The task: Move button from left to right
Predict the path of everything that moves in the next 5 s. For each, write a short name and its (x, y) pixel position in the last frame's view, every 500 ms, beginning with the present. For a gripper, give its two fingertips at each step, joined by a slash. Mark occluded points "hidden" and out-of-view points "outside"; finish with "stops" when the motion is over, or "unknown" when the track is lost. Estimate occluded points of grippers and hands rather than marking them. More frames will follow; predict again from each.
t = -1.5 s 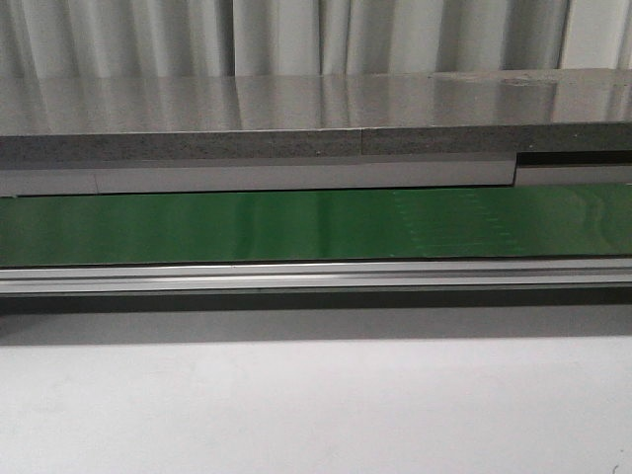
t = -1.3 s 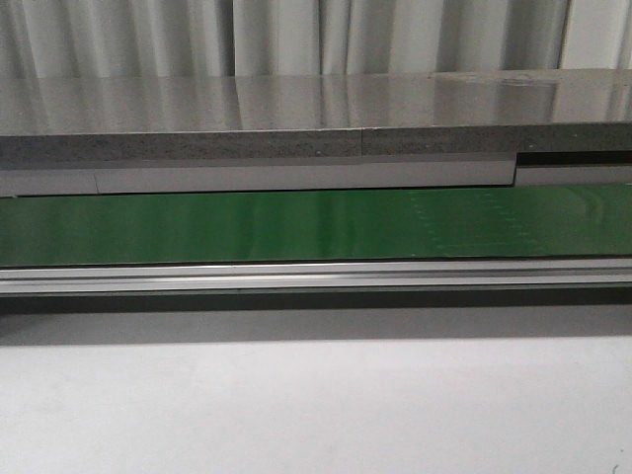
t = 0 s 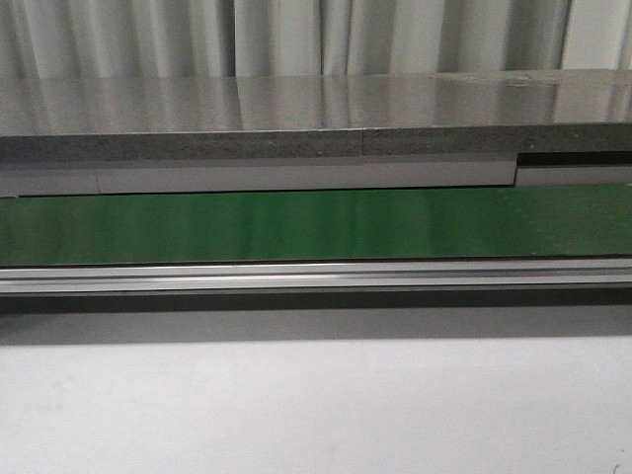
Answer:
yellow and black push button: hidden hidden (1, 201) (8, 201) (28, 210) (59, 212) (104, 212) (150, 211) (195, 210) (238, 208) (282, 207)

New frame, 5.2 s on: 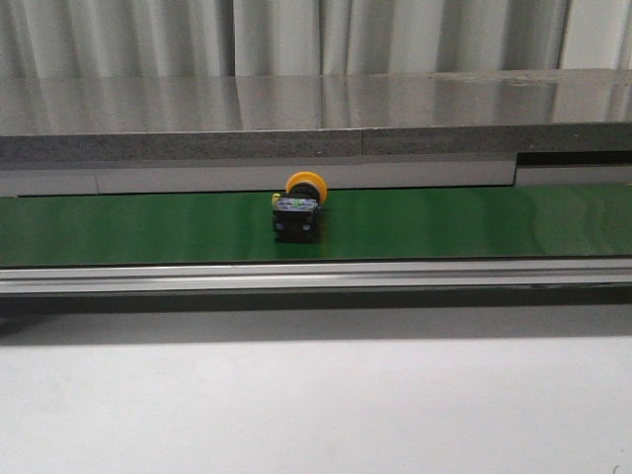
yellow and black push button: (299, 206) (342, 206) (385, 205) (428, 204) (472, 203) (508, 194) (531, 158) hidden hidden hidden hidden
robot's right gripper: outside outside outside (525, 114)/(608, 129) (451, 162)/(521, 172) (464, 214)/(506, 216) (527, 142)/(571, 142) outside outside outside outside

